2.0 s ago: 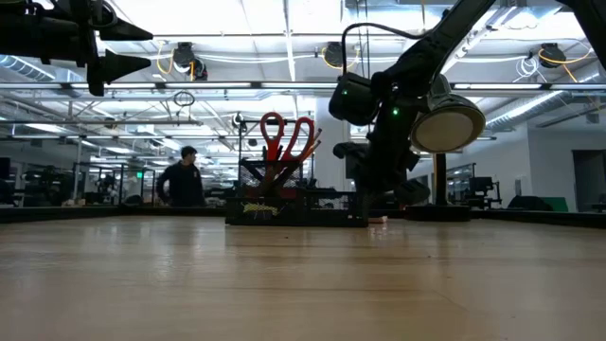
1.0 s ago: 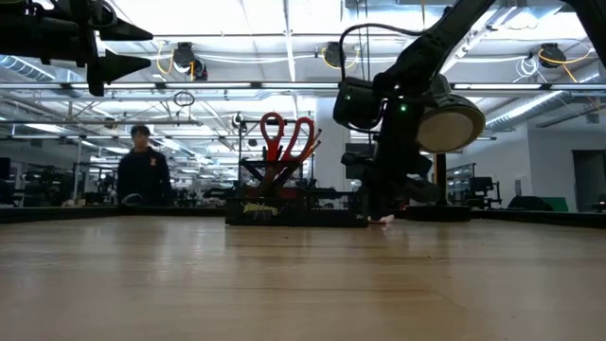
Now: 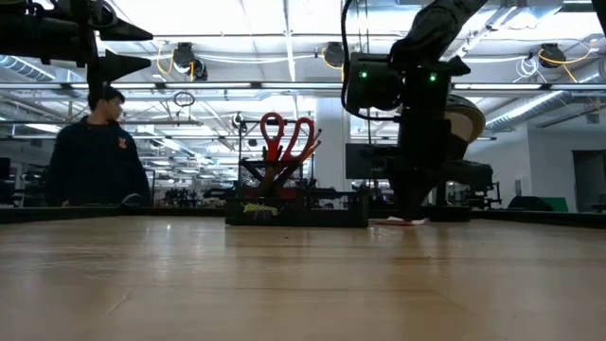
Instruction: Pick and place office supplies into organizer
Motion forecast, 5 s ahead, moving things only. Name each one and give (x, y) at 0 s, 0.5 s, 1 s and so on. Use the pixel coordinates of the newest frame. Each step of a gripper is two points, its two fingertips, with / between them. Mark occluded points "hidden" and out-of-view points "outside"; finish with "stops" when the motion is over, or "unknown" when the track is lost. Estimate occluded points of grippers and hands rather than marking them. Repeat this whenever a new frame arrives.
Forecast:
pink sticky notes: (399, 222) (400, 222) (401, 222) (411, 223) (433, 225) (456, 228) stops
robot's right gripper: (407, 220)/(407, 220) (411, 196)/(411, 196) (399, 221)/(399, 221) (411, 237)/(411, 237) (454, 230)/(454, 230) (429, 182)/(430, 182) (421, 146)/(429, 151) (408, 112)/(429, 128) (434, 123)/(490, 144) (432, 171)/(484, 175) (428, 213)/(477, 210)

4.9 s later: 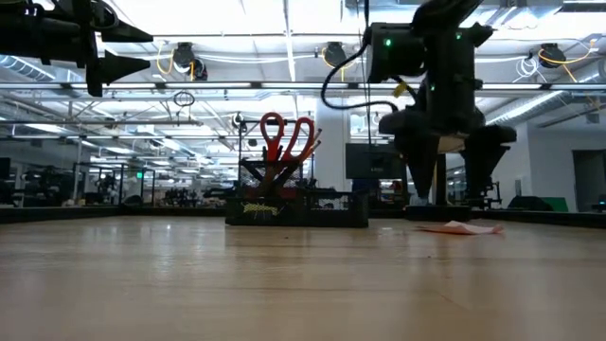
pink sticky notes: (460, 228) (460, 225) (460, 223) (460, 220) (447, 214) (433, 203) (411, 183) (385, 166) (362, 165) (348, 166) (337, 196)
robot's right gripper: (424, 199)/(472, 200) (431, 236)/(482, 235) (434, 244)/(487, 241) (435, 243)/(478, 242) (417, 228)/(458, 233) (407, 217)/(450, 226) (386, 189)/(427, 199) (358, 168)/(395, 181) (335, 162)/(370, 180) (319, 167)/(355, 181) (318, 169)/(362, 185)

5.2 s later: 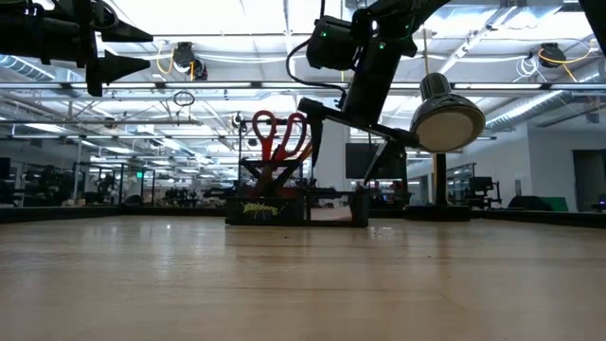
robot's left gripper: (153, 64)/(154, 40) (153, 64)/(154, 40) (153, 64)/(154, 40) (153, 64)/(154, 40) (153, 64)/(154, 40) (154, 73)/(153, 46) (149, 63)/(134, 38) (154, 53)/(136, 27) (151, 51)/(127, 21) (148, 62)/(121, 32) (151, 75)/(128, 47)
robot's right gripper: (314, 167)/(361, 185) (337, 153)/(379, 167) (340, 140)/(342, 141) (329, 116)/(330, 117) outside/(284, 1) (395, 44)/(395, 48) (440, 36)/(439, 40) (454, 51)/(453, 55) (462, 58)/(461, 61) (482, 47)/(481, 51) (492, 79)/(489, 82)

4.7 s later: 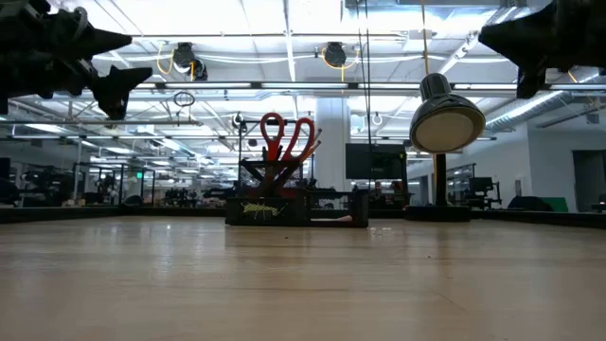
robot's left gripper: (152, 68)/(128, 38) (146, 73)/(118, 45) stops
robot's right gripper: (482, 46)/(481, 50) (499, 69)/(495, 72) (495, 91)/(491, 93) (481, 105)/(478, 107) (481, 104)/(478, 107) outside outside stops

